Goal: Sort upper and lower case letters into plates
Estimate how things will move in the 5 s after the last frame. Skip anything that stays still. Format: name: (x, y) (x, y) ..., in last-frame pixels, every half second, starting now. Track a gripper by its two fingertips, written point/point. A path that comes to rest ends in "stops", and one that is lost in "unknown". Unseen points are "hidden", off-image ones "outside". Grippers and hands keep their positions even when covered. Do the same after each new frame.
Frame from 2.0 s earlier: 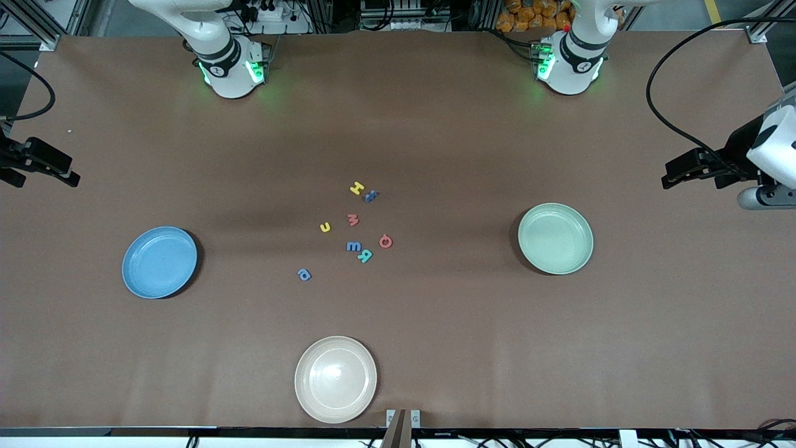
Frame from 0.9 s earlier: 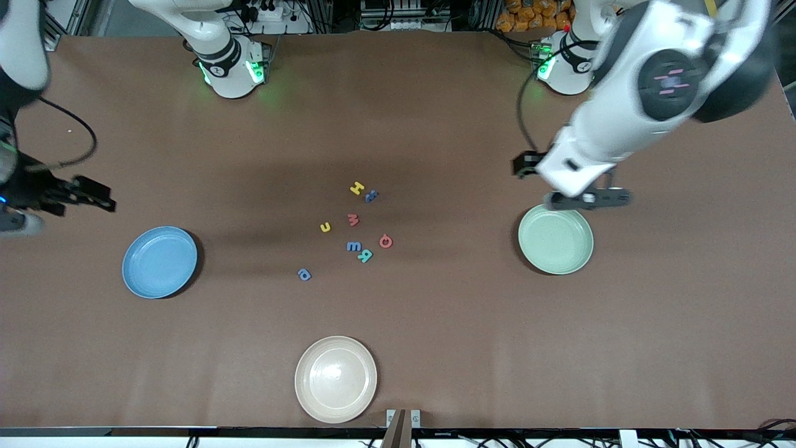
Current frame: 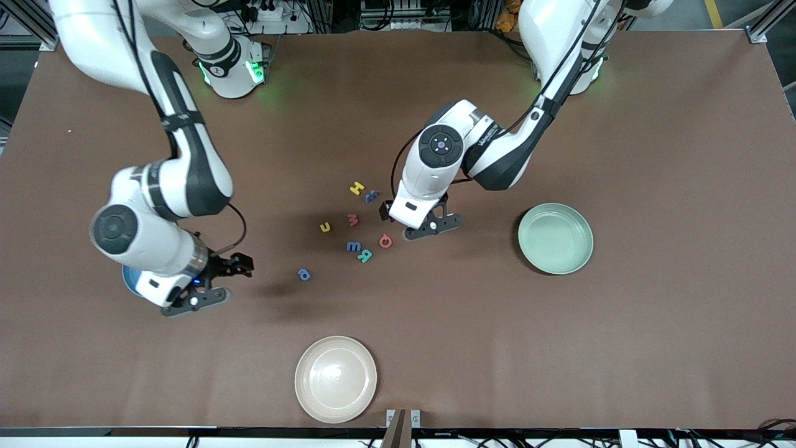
robot's left gripper: (391, 219)/(425, 209) (380, 226)/(409, 210) (375, 229)/(402, 212) (364, 217)/(391, 201) (365, 213)/(386, 193) (360, 206)/(382, 186) (362, 206)/(383, 188) (363, 205)/(383, 188) (362, 203)/(379, 187) stops
robot's right gripper: (212, 285)/(248, 274) (256, 293)/(290, 280) (267, 293)/(299, 279) (275, 291)/(306, 277) (278, 286)/(308, 272) (285, 285)/(314, 270) (286, 283)/(313, 270) (295, 281)/(306, 275) (285, 286)/(297, 281) (247, 287)/(259, 284) (188, 279)/(200, 278)

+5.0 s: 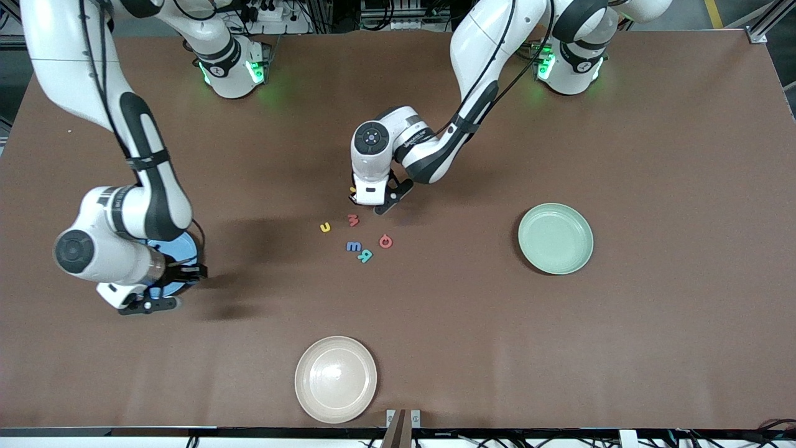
robot's left gripper: (365, 200)/(375, 191) (365, 200)/(375, 191) (366, 203)/(376, 194) (373, 209)/(382, 199) (403, 216)/(414, 207) (455, 218)/(470, 213) (496, 221)/(512, 222) (537, 224)/(552, 226) (554, 228)/(569, 230) (547, 232)/(561, 235) (544, 232)/(565, 236)
robot's right gripper: (183, 279)/(196, 277) (141, 264)/(156, 262) (137, 266)/(168, 260) (163, 274)/(195, 264) (210, 278)/(241, 263) (280, 258)/(311, 245) (291, 236)/(321, 224) (310, 223)/(340, 212) (310, 227)/(339, 217) (310, 229)/(339, 219) (318, 230)/(332, 225)

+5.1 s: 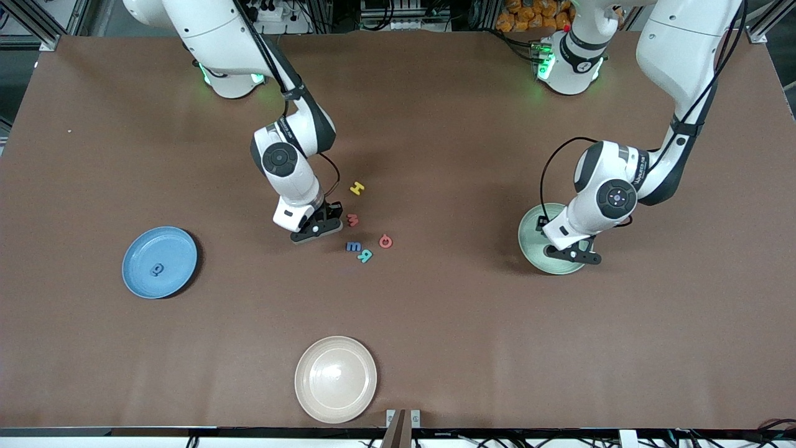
yellow letter u: hidden hidden hidden (178, 278) (166, 267) (185, 258) stops
robot's left gripper: (543, 232)/(566, 236) (529, 235)/(553, 236) (476, 229)/(505, 223) (397, 218)/(428, 206) (366, 204)/(388, 181) (357, 200)/(369, 175) (352, 206)/(365, 181) (351, 202)/(365, 180) (349, 194)/(359, 179) (350, 192)/(356, 183) (357, 203)/(362, 195)
robot's right gripper: (321, 230)/(330, 226) (314, 237)/(323, 234) (256, 268)/(265, 267) (164, 282)/(175, 281) (158, 257)/(167, 256) (144, 255)/(170, 251) (130, 262)/(164, 257) stops

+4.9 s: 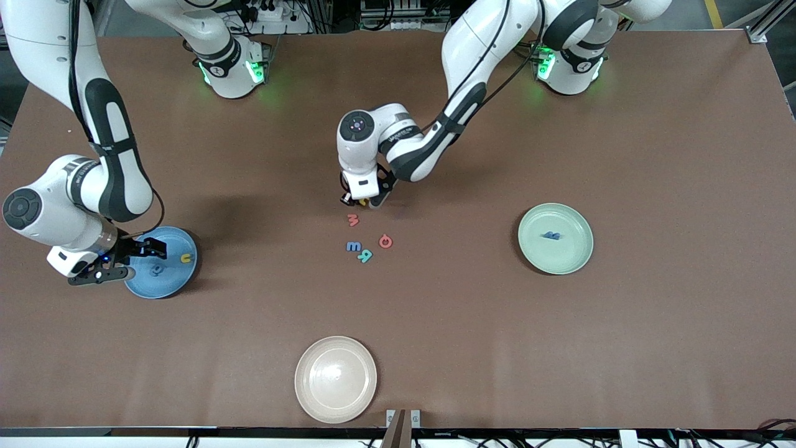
yellow letter H: (363, 200) hidden hidden hidden hidden hidden hidden hidden (553, 233) hidden hidden
robot's left gripper: (355, 201)/(361, 193) (361, 206)/(367, 197) (389, 214)/(397, 205) (460, 220)/(469, 212) (535, 219)/(546, 213) (543, 220)/(554, 216) (554, 232)/(566, 230) (548, 231)/(560, 229) (545, 229)/(558, 227) (544, 231)/(562, 228) (542, 229)/(574, 225)
robot's right gripper: (129, 261)/(163, 256) (133, 262)/(167, 257) (166, 268)/(200, 261) (234, 260)/(266, 249) (308, 230)/(340, 222) (327, 225)/(358, 217) (332, 224)/(362, 217) (335, 223)/(365, 215) (348, 222)/(360, 220) (342, 231)/(351, 229) (282, 256)/(292, 254)

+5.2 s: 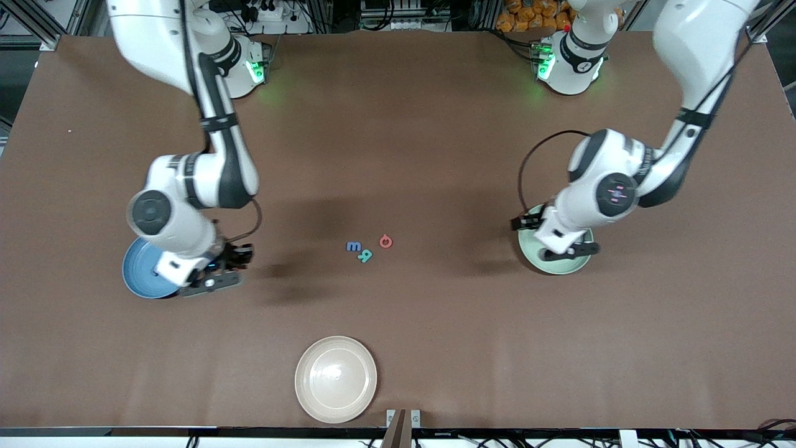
robot's left gripper: (518, 227)/(551, 222) (429, 233)/(462, 229) (390, 252)/(423, 252) (362, 243)/(395, 248) (366, 242)/(397, 249) (370, 244)/(401, 249) (373, 247)/(399, 249) (373, 243)/(397, 243) stops
robot's right gripper: (234, 268)/(245, 265) (152, 268)/(162, 265) (126, 264)/(147, 259) (119, 265)/(155, 256) (123, 265)/(158, 256) (124, 265)/(159, 256) (124, 265)/(159, 256) (126, 265)/(160, 256) (126, 265)/(161, 256) (129, 266)/(164, 256) (139, 268)/(174, 257)

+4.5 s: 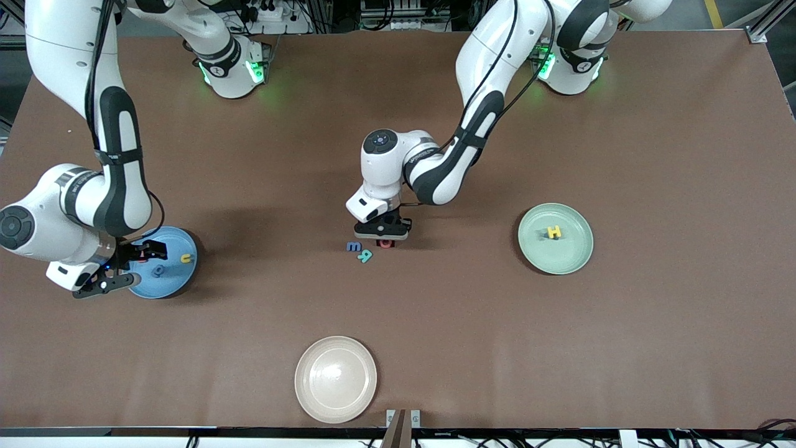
red letter Q: (386, 241) (386, 241) (397, 254) hidden hidden hidden hidden hidden hidden hidden hidden
robot's left gripper: (378, 243)/(391, 244) (379, 244)/(391, 244) (390, 256)/(403, 257) (410, 262)/(422, 263) (451, 272)/(464, 274) (510, 250)/(523, 253) (543, 224)/(557, 226) (554, 222)/(568, 225) (559, 230)/(572, 232) (555, 231)/(568, 233) (549, 231)/(562, 232)
robot's right gripper: (129, 266)/(164, 256) (140, 268)/(174, 257) (169, 275)/(202, 260) (201, 275)/(235, 264) (221, 271)/(256, 270) (240, 257)/(268, 274) (265, 241)/(283, 268) (295, 244)/(305, 275) (325, 240)/(332, 271) (342, 237)/(347, 267) (348, 239)/(352, 269)

